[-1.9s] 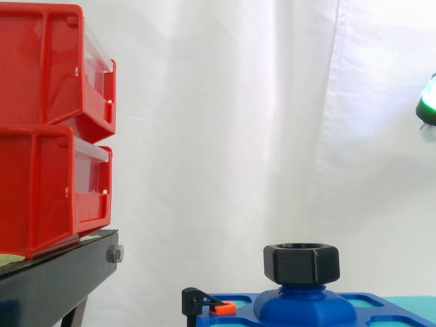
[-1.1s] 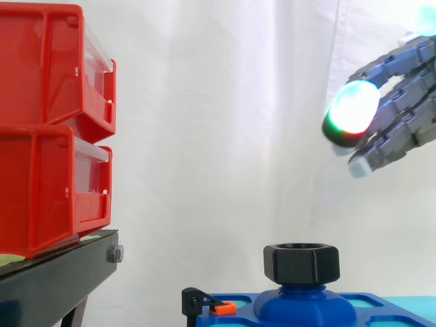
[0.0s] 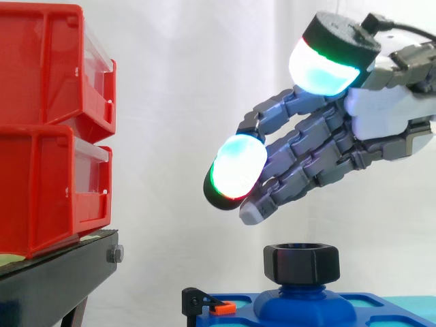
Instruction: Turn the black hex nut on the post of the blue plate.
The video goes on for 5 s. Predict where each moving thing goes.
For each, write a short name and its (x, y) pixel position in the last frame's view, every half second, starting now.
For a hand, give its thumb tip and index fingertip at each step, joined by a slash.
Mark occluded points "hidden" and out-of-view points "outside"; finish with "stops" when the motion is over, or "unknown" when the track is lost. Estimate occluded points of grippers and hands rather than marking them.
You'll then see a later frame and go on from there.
robot hand with glowing fingertips: (297, 75)/(223, 200) (298, 109)/(229, 221) (300, 143)/(236, 242) (301, 170)/(243, 260) (305, 181)/(252, 258) (301, 155)/(245, 230) (307, 168)/(247, 249) (312, 180)/(248, 268) (317, 189)/(249, 276) (318, 191)/(248, 267) (329, 193)/(266, 265)

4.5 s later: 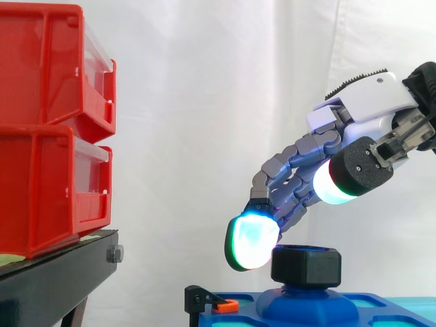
robot hand with glowing fingertips: (318, 191)/(248, 267) (329, 193)/(266, 265) (321, 183)/(258, 254) (302, 171)/(232, 246) (309, 198)/(236, 279) (317, 208)/(243, 287) (321, 213)/(247, 289) (320, 209)/(247, 281) (318, 202)/(247, 272) (309, 181)/(241, 253) (297, 163)/(225, 239)

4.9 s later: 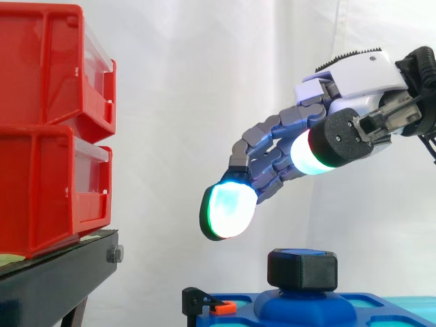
robot hand with glowing fingertips: (295, 160)/(223, 236) (305, 176)/(233, 251) (315, 192)/(242, 265) (330, 208)/(258, 270) (326, 167)/(251, 232) (315, 162)/(231, 233) (325, 183)/(241, 257) (333, 202)/(250, 268) (335, 212)/(260, 270) (330, 202)/(260, 258) (317, 177)/(244, 237)

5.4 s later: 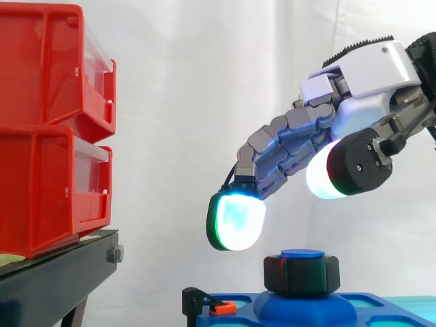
robot hand with glowing fingertips: (311, 183)/(235, 248) (322, 198)/(246, 260) (329, 208)/(257, 266) (330, 207)/(261, 261) (319, 186)/(244, 245) (319, 201)/(242, 263) (330, 219)/(250, 279) (333, 221)/(249, 278) (335, 222)/(256, 274) (320, 204)/(244, 257) (294, 175)/(216, 232)

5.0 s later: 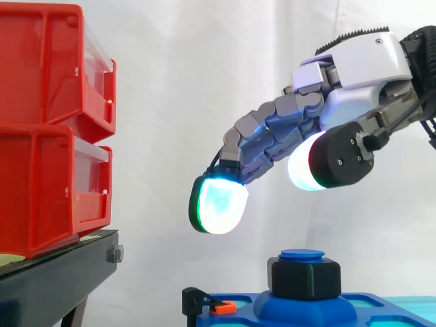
robot hand with glowing fingertips: (294, 175)/(216, 232) (320, 240)/(241, 293) (358, 300)/(250, 300) (352, 303)/(250, 298) (349, 304)/(247, 296) (348, 304)/(246, 295) (365, 265)/(264, 271) (393, 198)/(293, 229) (421, 131)/(322, 188) (435, 96)/(346, 165) (435, 90)/(362, 165)

